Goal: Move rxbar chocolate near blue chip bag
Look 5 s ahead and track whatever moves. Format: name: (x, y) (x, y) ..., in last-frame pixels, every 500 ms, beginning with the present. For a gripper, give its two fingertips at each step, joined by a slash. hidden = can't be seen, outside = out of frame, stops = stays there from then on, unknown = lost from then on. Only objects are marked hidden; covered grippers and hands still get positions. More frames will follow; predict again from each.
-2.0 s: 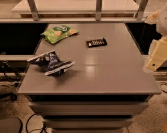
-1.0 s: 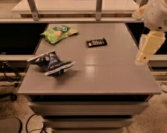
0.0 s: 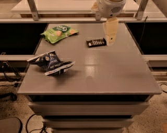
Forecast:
black chocolate rxbar: (97, 43) (97, 43) (97, 43) (97, 43) (97, 43) (97, 43) (97, 43) (97, 43) (97, 43) (100, 45) (100, 45)
robot gripper: (110, 45)/(91, 10) (108, 46)/(91, 14) (107, 47)/(90, 17) (105, 48)/(89, 21) (102, 51)/(88, 26) (101, 53)/(89, 31) (100, 55)/(89, 34) (100, 55)/(91, 36) (100, 54)/(92, 38) (99, 51)/(94, 42) (98, 49)/(94, 42)

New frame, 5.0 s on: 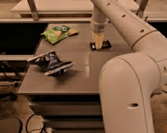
black chocolate rxbar: (100, 45) (97, 39) (91, 35) (89, 36) (85, 37) (81, 40) (78, 45) (77, 49) (76, 52) (75, 55) (75, 58)
robot gripper: (98, 49)/(94, 42) (95, 43)/(90, 36) (89, 39)/(82, 30) (88, 39)/(81, 31) (84, 41)/(77, 32) (81, 44)/(72, 36) (78, 49)/(68, 41) (78, 53)/(67, 44) (78, 56)/(65, 48) (78, 59)/(65, 51) (78, 59)/(64, 52)

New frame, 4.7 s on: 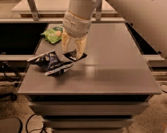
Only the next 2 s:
black chocolate rxbar: (75, 56) (74, 59) (74, 63) (81, 65) (82, 66)
robot gripper: (78, 59)/(65, 52) (78, 59)/(63, 51) (78, 58)/(62, 51) (90, 60)/(53, 43) (94, 60)/(51, 41)

